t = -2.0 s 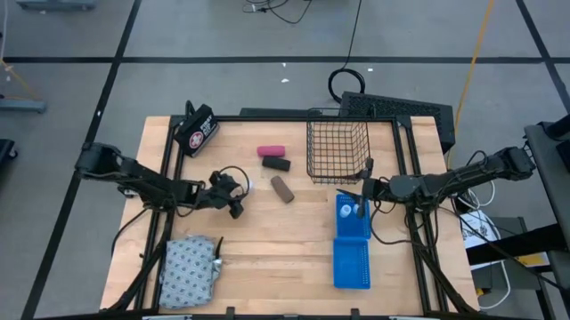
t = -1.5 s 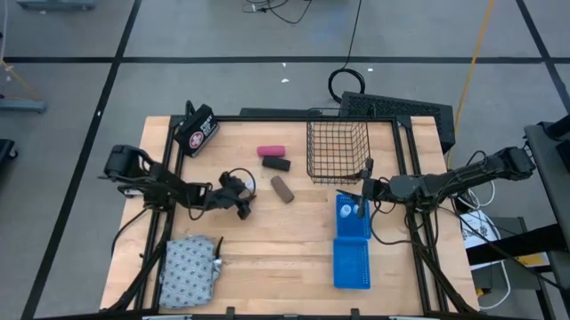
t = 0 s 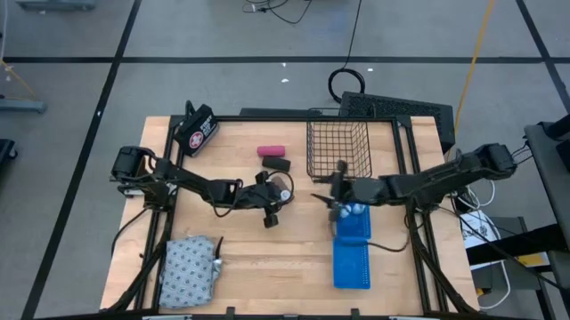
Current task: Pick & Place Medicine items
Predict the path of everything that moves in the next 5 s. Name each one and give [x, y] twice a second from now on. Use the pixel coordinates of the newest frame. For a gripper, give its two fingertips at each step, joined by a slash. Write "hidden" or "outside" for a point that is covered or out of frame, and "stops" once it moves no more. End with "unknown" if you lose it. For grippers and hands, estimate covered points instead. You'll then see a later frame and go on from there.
small white medicine bottle: [284, 195] [286, 196] [286, 198] [285, 199] [318, 209] [349, 222] [351, 223] stops
robot's left gripper: [286, 194]/[287, 202] [287, 195]/[289, 203] [288, 197]/[290, 205] [288, 196]/[290, 208] [284, 188]/[287, 205] [288, 183]/[291, 200] [288, 184]/[291, 200] [288, 184]/[291, 200] [287, 181]/[291, 196] [279, 172]/[284, 185] [282, 176]/[287, 188]
robot's right gripper: [310, 192]/[312, 181] [288, 201]/[288, 189] [285, 203]/[285, 190] [286, 203]/[286, 196] [323, 218]/[322, 210] [348, 227]/[347, 220] [350, 225]/[350, 218] [351, 227]/[351, 216] [350, 223]/[349, 212] [360, 183]/[365, 173] [359, 182]/[363, 172]

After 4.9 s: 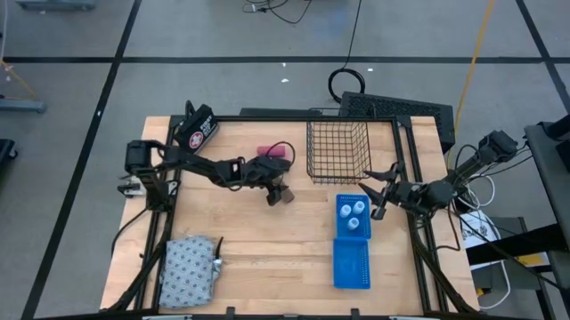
brown bandage roll: [282, 188] [281, 203] [283, 212] [283, 212] [284, 212] [284, 203] [283, 190] [284, 188] [295, 212] [305, 241] [306, 247]
robot's left gripper: [283, 174]/[288, 187] [279, 198]/[283, 207] [282, 203]/[279, 218] [284, 211]/[280, 227] [285, 209]/[281, 224] [288, 189]/[292, 203] [279, 186]/[283, 199] [278, 188]/[281, 198] [289, 214]/[290, 217] [302, 241]/[302, 245] [300, 247]/[301, 251]
robot's right gripper: [359, 182]/[363, 172] [358, 183]/[363, 173] [358, 187]/[361, 177] [357, 193]/[360, 182] [357, 192]/[359, 182] [356, 193]/[359, 183] [356, 193]/[359, 183] [356, 193]/[358, 183] [351, 207]/[351, 196] [321, 247]/[321, 231] [313, 259]/[312, 242]

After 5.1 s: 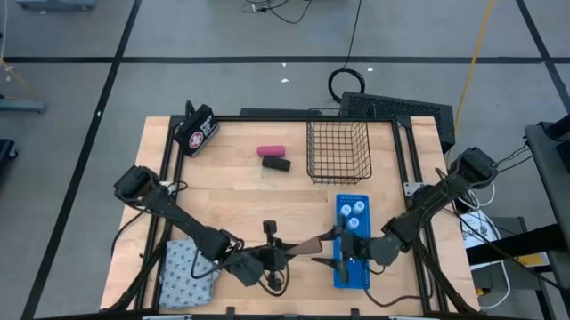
brown bandage roll: [305, 247] [309, 243] [310, 241] [317, 231] [320, 222] [321, 223] [328, 241] [348, 267] hidden hidden hidden
robot's left gripper: [301, 246]/[301, 250] [306, 241]/[306, 245] [306, 237]/[307, 241] [314, 228]/[314, 232] [316, 220]/[316, 224] [318, 223]/[318, 227] [310, 230]/[310, 248] [293, 241]/[293, 266] [295, 238]/[298, 259] stops
robot's right gripper: [311, 257]/[311, 240] [308, 249]/[308, 235] [314, 242]/[315, 233] [323, 234]/[324, 218] [327, 224]/[328, 210] [327, 226]/[327, 218] [332, 231]/[332, 229] [355, 265]/[354, 262] [366, 275]/[366, 272] [363, 276]/[362, 273] [365, 275]/[363, 265]

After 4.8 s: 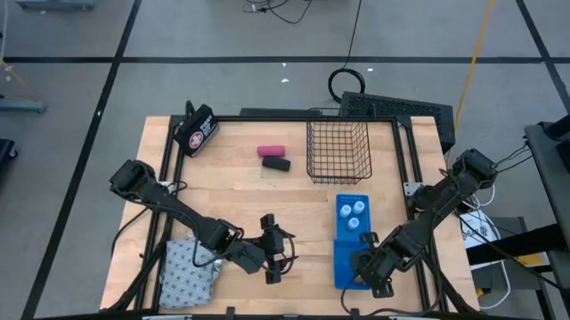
pink bandage roll: [271, 151] [271, 151] [271, 151] [271, 151] [271, 151] [271, 151] [271, 150] [273, 150] [281, 161] [299, 187] [306, 214]
black bandage roll: [276, 164] [276, 164] [276, 164] [276, 164] [276, 164] [276, 164] [277, 159] [275, 171] [274, 181] hidden [275, 179]
robot's left gripper: [296, 238]/[298, 257] [296, 238]/[298, 257] [296, 238]/[298, 257] [285, 227]/[289, 245] [277, 178]/[283, 190] [257, 138]/[265, 154] [259, 141]/[266, 156] [259, 143]/[265, 155] [262, 155]/[264, 158] [288, 169]/[288, 169] [299, 209]/[299, 209]
robot's right gripper: [364, 276]/[363, 269] [365, 274]/[363, 262] [361, 275]/[358, 264] [354, 286]/[352, 275] [344, 257]/[341, 244] [346, 222]/[346, 211] [344, 207]/[345, 196] [343, 207]/[343, 196] [342, 207]/[343, 196] [341, 208]/[342, 197] [327, 214]/[327, 204]

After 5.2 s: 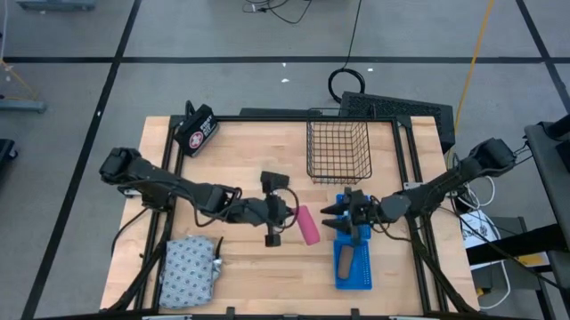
pink bandage roll: [306, 225] [303, 228] [303, 228] [303, 227] [309, 233] [331, 250] [353, 266] stops
robot's left gripper: [297, 212]/[297, 212] [295, 214]/[295, 214] [295, 214]/[295, 214] [298, 211]/[298, 211] [297, 213]/[298, 215] [286, 212]/[287, 215] stops
robot's right gripper: [321, 221]/[321, 212] [312, 229]/[309, 218] [302, 235]/[299, 223] [298, 221]/[299, 211] [299, 221]/[299, 218] [330, 249]/[330, 245] [353, 266]/[353, 262] [350, 274]/[350, 270] [351, 279]/[351, 269] [351, 279]/[351, 266] [344, 285]/[340, 272]

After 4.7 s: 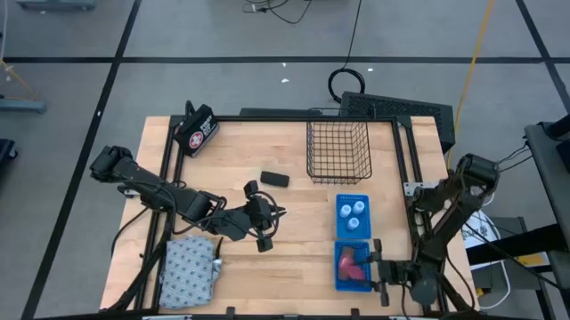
black bandage roll: [275, 179] [275, 179] [275, 179] [275, 179] [280, 185] [289, 196] [298, 207] [303, 213] [306, 214] [305, 205] [305, 196]
robot's left gripper: [286, 209]/[287, 212] [286, 209]/[287, 212] [277, 198]/[279, 201] [278, 175]/[285, 190] [265, 167]/[269, 184] [266, 176]/[270, 187] [283, 196]/[285, 203] [311, 227]/[310, 238] [305, 211]/[305, 223] [301, 190]/[301, 200] [301, 188]/[301, 198]
robot's right gripper: [351, 279]/[350, 265] [343, 272]/[340, 261] [338, 262]/[336, 251] [345, 242]/[344, 233] [350, 236]/[348, 227] [350, 235]/[349, 226] [351, 235]/[349, 226] [344, 233]/[342, 224] [332, 220]/[332, 212] [326, 209]/[327, 195] [318, 204]/[319, 189]

